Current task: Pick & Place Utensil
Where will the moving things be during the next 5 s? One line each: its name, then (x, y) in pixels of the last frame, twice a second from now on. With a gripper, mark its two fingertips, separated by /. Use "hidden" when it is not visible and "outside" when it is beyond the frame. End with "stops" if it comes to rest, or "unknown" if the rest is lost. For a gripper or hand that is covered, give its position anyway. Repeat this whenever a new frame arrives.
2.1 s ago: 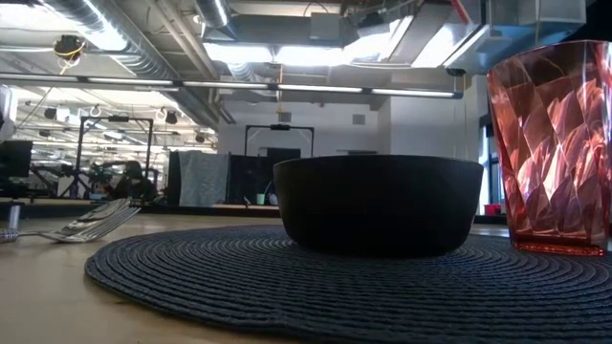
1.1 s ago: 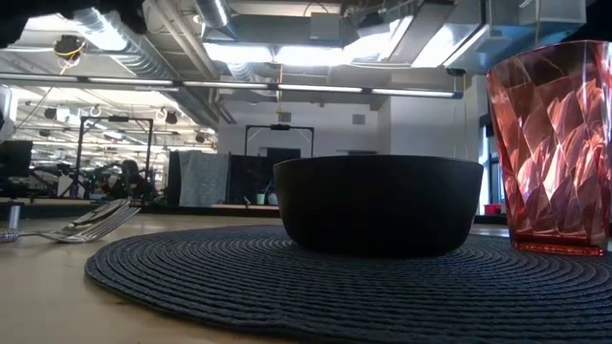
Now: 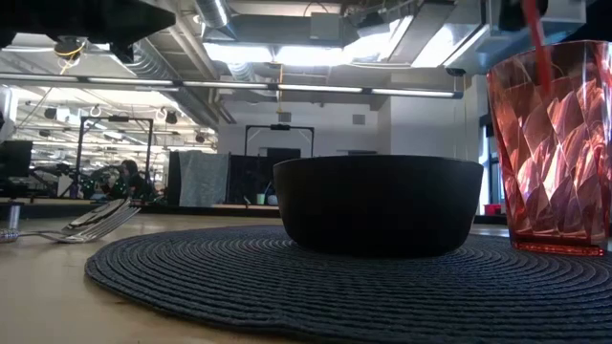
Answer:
red straw: (533, 21) (523, 19) (526, 38) (514, 50) (508, 64) (510, 81) (512, 98) stops
robot's left gripper: (176, 18)/(176, 18) (177, 21)/(177, 21) (176, 5)/(176, 5) (176, 5)/(176, 5) (176, 5)/(176, 5) (176, 6)/(176, 5) (176, 6)/(176, 5) (176, 6)/(176, 5) (177, 13)/(177, 12) (177, 24)/(177, 24) (177, 26)/(177, 25)
robot's right gripper: outside outside outside (479, 14)/(478, 15) (470, 32)/(469, 34) (474, 31)/(473, 33) (479, 25)/(467, 42) outside outside outside outside

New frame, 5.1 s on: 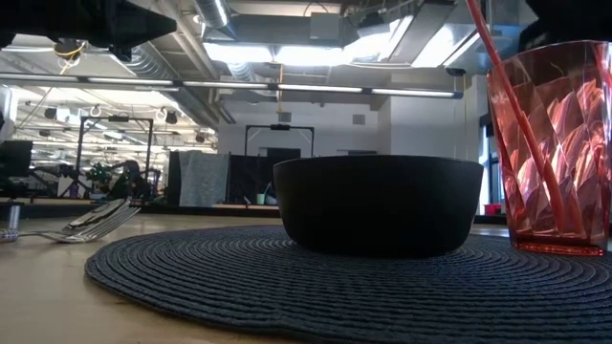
robot's left gripper: (177, 26)/(177, 25) (177, 54)/(177, 54) (176, 64)/(176, 64) (181, 38)/(181, 37) (160, 116)/(160, 115) (72, 184)/(72, 184) (26, 185)/(26, 185) (7, 209)/(2, 215) (2, 220)/outside (19, 223)/(14, 229) (1, 241)/outside
robot's right gripper: outside (528, 28)/(528, 29) (529, 26)/(526, 28) (516, 26)/(514, 28) outside outside outside outside stops

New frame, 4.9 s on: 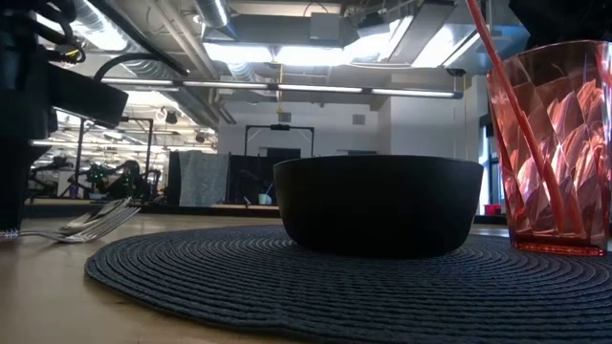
orange-handled spoon: (29, 226) (27, 228) (34, 228) (40, 227) (44, 210) (58, 179) (151, 87) (236, 54) (277, 61) (288, 77) (296, 98)
robot's left gripper: (0, 241)/outside (16, 239)/(10, 248) (21, 246)/(20, 246) (38, 239)/(37, 239) (44, 218)/(44, 218) (46, 204)/(46, 204) (163, 85)/(163, 85) (245, 34)/(245, 34) (274, 64)/(274, 64) (287, 75)/(287, 75) (293, 89)/(293, 89)

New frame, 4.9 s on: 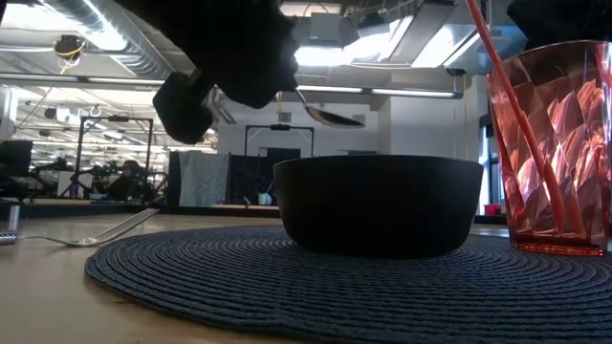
orange-handled spoon: (295, 89) (304, 137) (310, 136) (297, 137) (291, 143) (294, 154) (301, 165) (321, 176) (324, 181) (337, 187) (356, 193)
robot's left gripper: (293, 87)/(293, 87) (298, 123)/(298, 123) (299, 111)/(298, 111) (285, 123)/(285, 123) (288, 130)/(288, 130) (287, 135)/(287, 135) (297, 143)/(297, 143) (306, 150)/(306, 150) (303, 161)/(303, 161) (307, 152)/(298, 157) (301, 34)/(292, 45)

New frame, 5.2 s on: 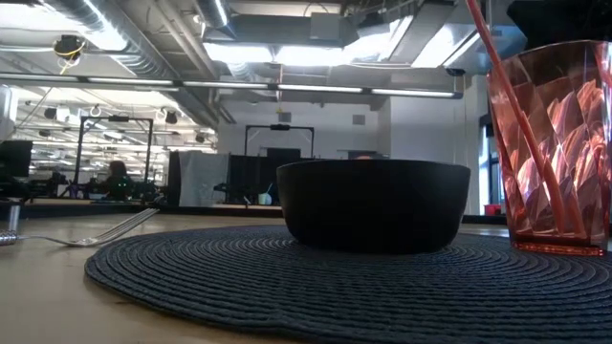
red-handled fork: (21, 237) (21, 237) (21, 237) (21, 237) (21, 237) (21, 237) (21, 237) (21, 237) (21, 237) (18, 227) (89, 135)
robot's left gripper: outside outside (120, 92)/(120, 91) (57, 107)/(56, 106) (64, 150)/(59, 148) (40, 155)/(42, 146) outside outside outside outside (76, 139)/(75, 140)
robot's right gripper: (516, 7)/(514, 8) (516, 7)/(514, 8) (516, 6)/(514, 8) (516, 6)/(514, 8) (516, 6)/(514, 8) outside/(516, 1) outside/(516, 1) (518, 0)/(516, 2) outside outside outside

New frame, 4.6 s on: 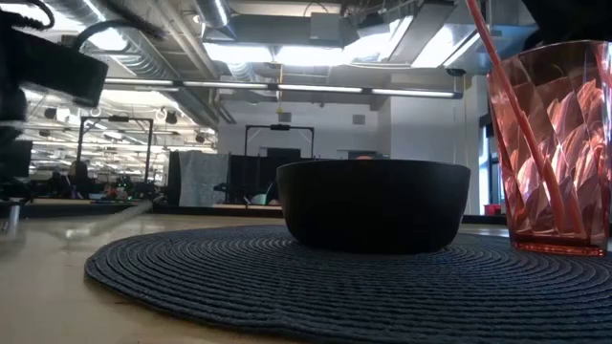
red straw: (512, 100) (512, 100) (512, 100) (535, 100) (540, 100) (543, 100) (547, 100) (550, 100) stops
red-handled fork: (17, 225) (107, 113) (254, 110) (288, 134) (292, 152) (296, 164) (314, 182) (318, 186) stops
robot's left gripper: outside (117, 120)/(116, 120) (258, 116)/(258, 116) (301, 142)/(301, 141) (290, 163)/(290, 163) (290, 175)/(290, 176) (307, 175)/(306, 178) outside outside (190, 36)/(190, 36) (160, 40)/(160, 40)
robot's right gripper: outside outside outside outside outside outside outside (523, 8)/(521, 10) outside outside (520, 13)/(520, 13)

